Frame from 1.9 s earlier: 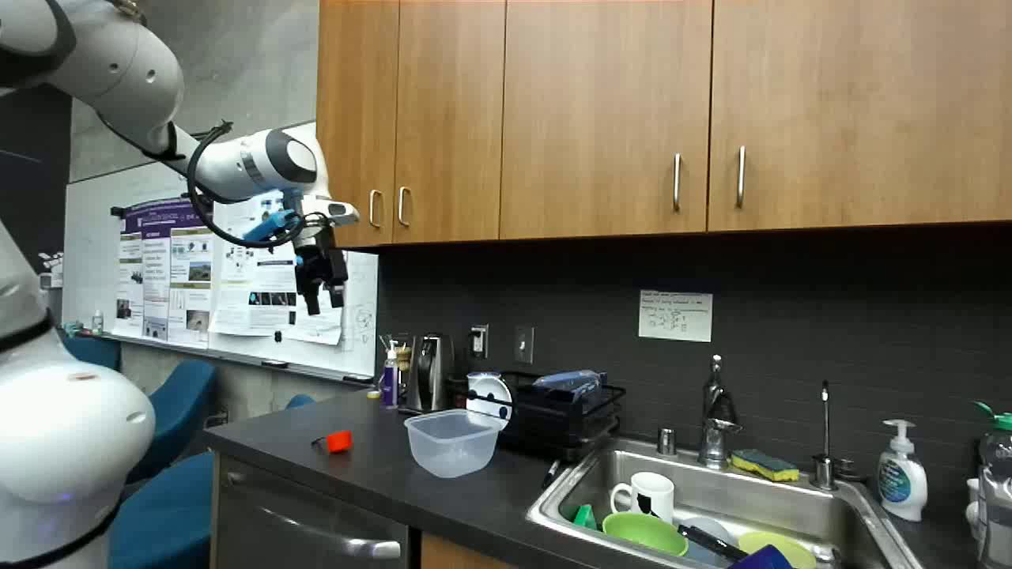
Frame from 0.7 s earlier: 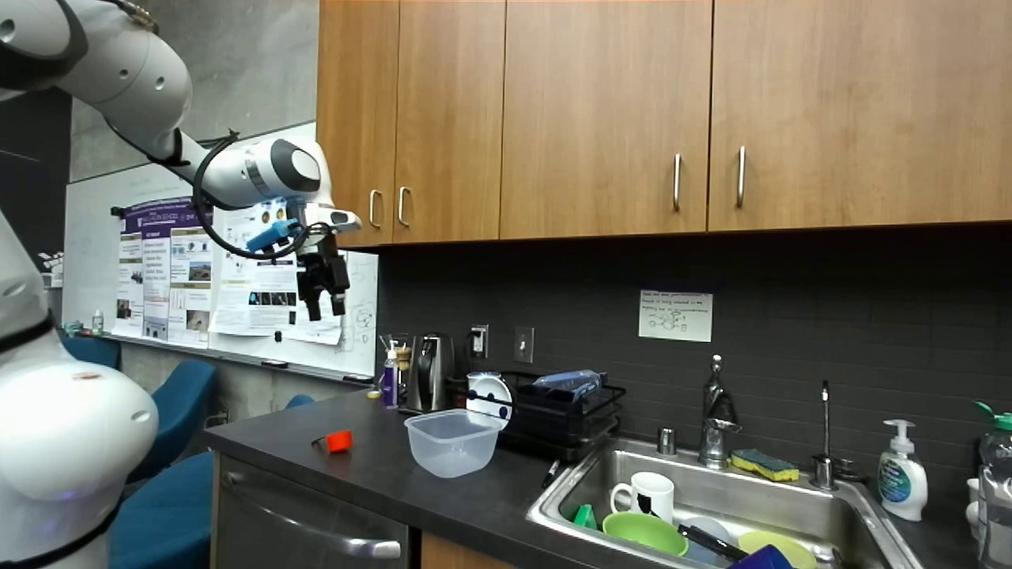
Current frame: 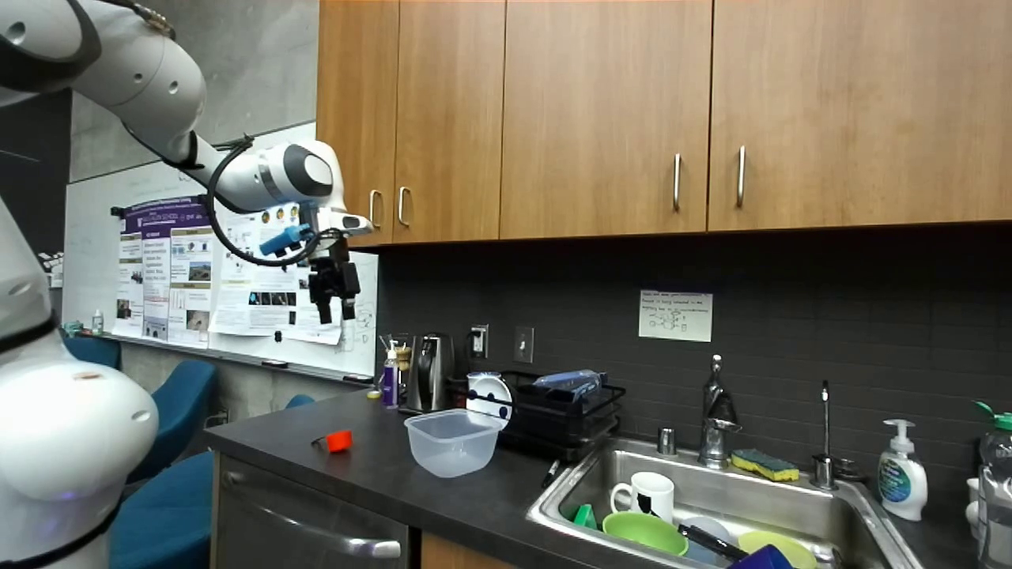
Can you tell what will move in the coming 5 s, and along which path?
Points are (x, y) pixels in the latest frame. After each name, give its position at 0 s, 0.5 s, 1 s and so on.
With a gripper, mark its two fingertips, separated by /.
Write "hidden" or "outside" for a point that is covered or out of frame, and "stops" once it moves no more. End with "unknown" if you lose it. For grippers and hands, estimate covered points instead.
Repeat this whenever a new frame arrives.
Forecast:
gripper: (351, 322)/(329, 326) (361, 323)/(340, 326) (345, 324)/(327, 321) (330, 327)/(309, 324) (323, 332)/(301, 329) (336, 338)/(314, 335) (357, 341)/(335, 339) (365, 345)/(343, 344) (346, 353)/(323, 351) (347, 357)/(324, 355) (355, 371)/(331, 367)

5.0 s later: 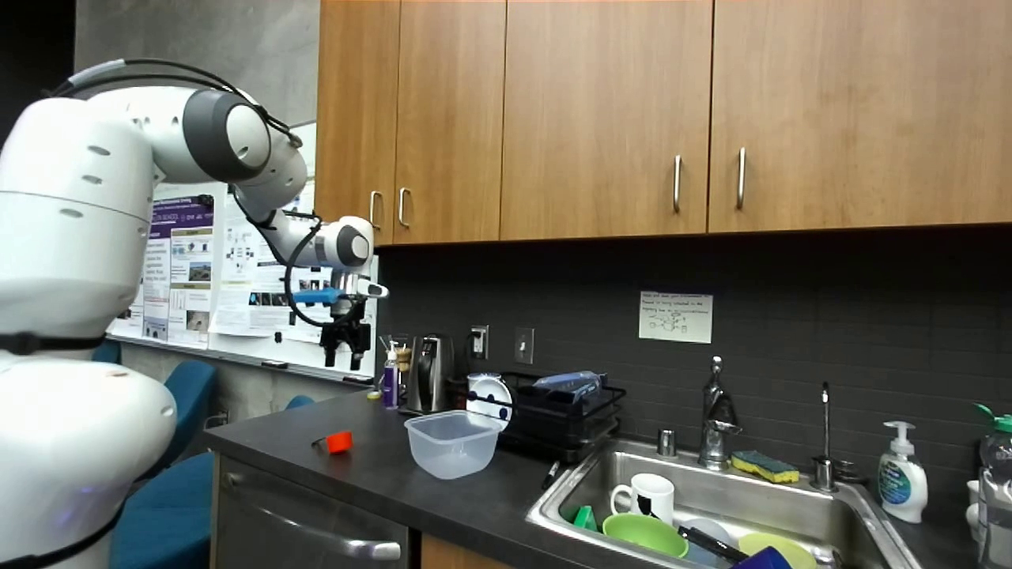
gripper: (355, 371)/(331, 367) (351, 373)/(326, 369) (360, 380)/(335, 375) (376, 396)/(353, 391) (386, 397)/(363, 391) (386, 403)/(363, 397) (372, 417)/(349, 410) (341, 429)/(317, 422) (328, 431)/(303, 424) (337, 431)/(313, 423) (344, 429)/(319, 423)

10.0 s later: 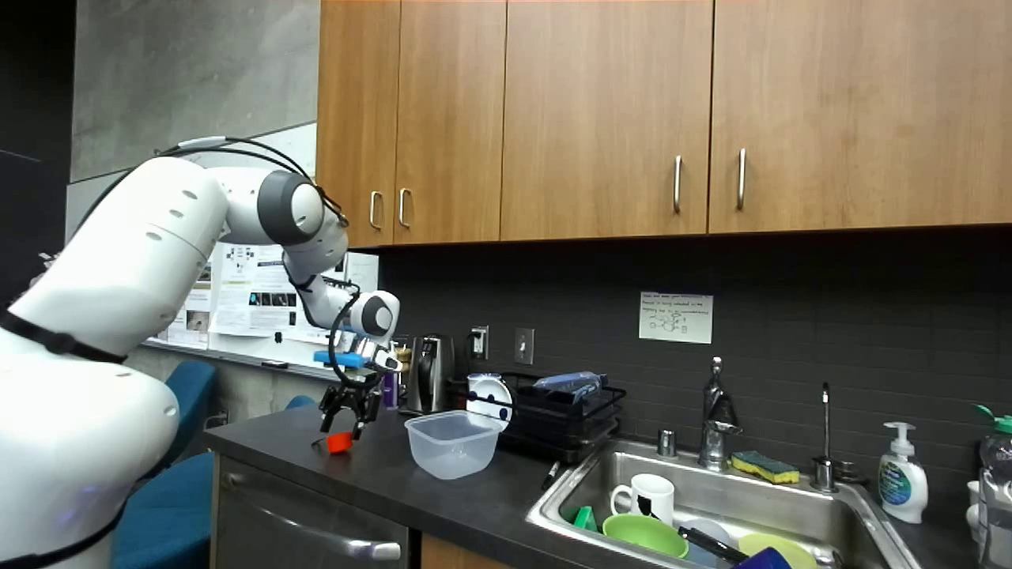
gripper: (354, 439)/(326, 432) (350, 446)/(323, 437) (353, 446)/(329, 434) (353, 445)/(329, 434) (356, 447)/(331, 436) (371, 451)/(349, 439) (370, 452)/(348, 440) (370, 452)/(348, 440) (363, 454)/(352, 448) stops

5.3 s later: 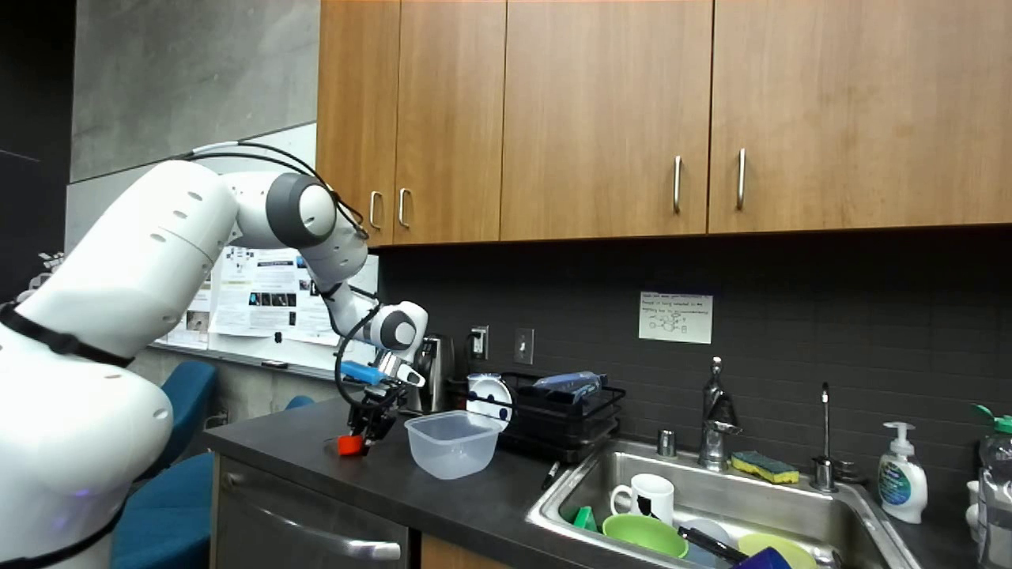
orange measuring cup: (348, 444) (349, 444) (349, 443) (353, 433) (350, 416) (344, 409) (348, 407) (366, 406) (381, 404) (383, 402) (337, 416)
gripper: (363, 454)/(352, 449) (361, 454)/(352, 450) (358, 454)/(356, 453) (363, 445)/(362, 444) (362, 425)/(361, 424) (346, 423)/(345, 422) (353, 421)/(352, 419) (377, 418)/(376, 416) (384, 420)/(384, 419) (389, 418)/(389, 416) (343, 430)/(342, 428)

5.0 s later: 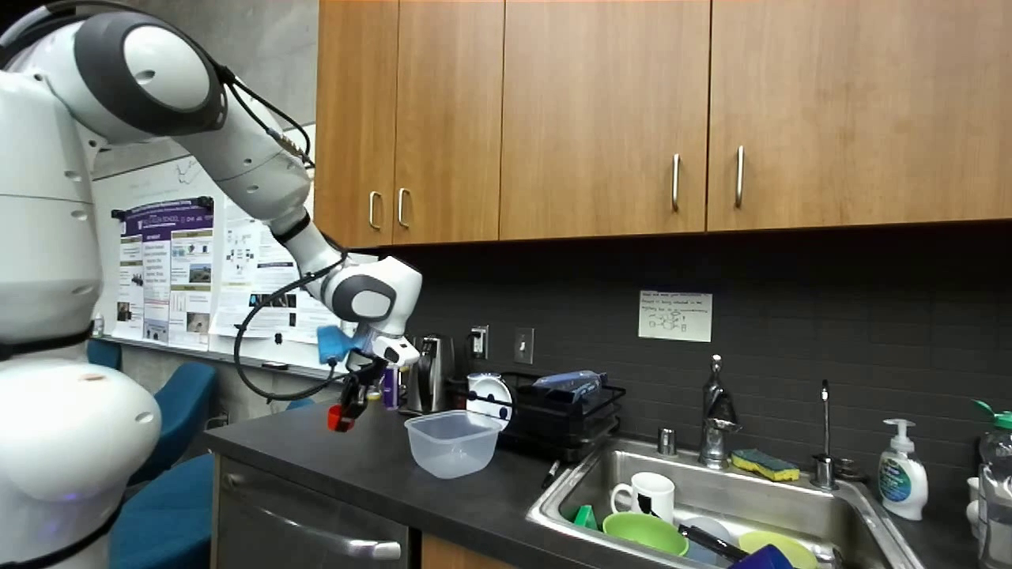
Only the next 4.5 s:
orange measuring cup: (337, 416) (352, 430) (372, 413) (376, 399) (360, 402) (333, 412) (305, 423) (300, 421) (325, 410) (354, 398)
gripper: (343, 430)/(342, 428) (354, 447)/(354, 445) (379, 431)/(379, 429) (378, 417)/(378, 415) (375, 415)/(375, 412) (340, 422)/(340, 420) (305, 437)/(305, 435) (293, 442)/(293, 440) (329, 422)/(329, 421) (361, 415)/(361, 413)

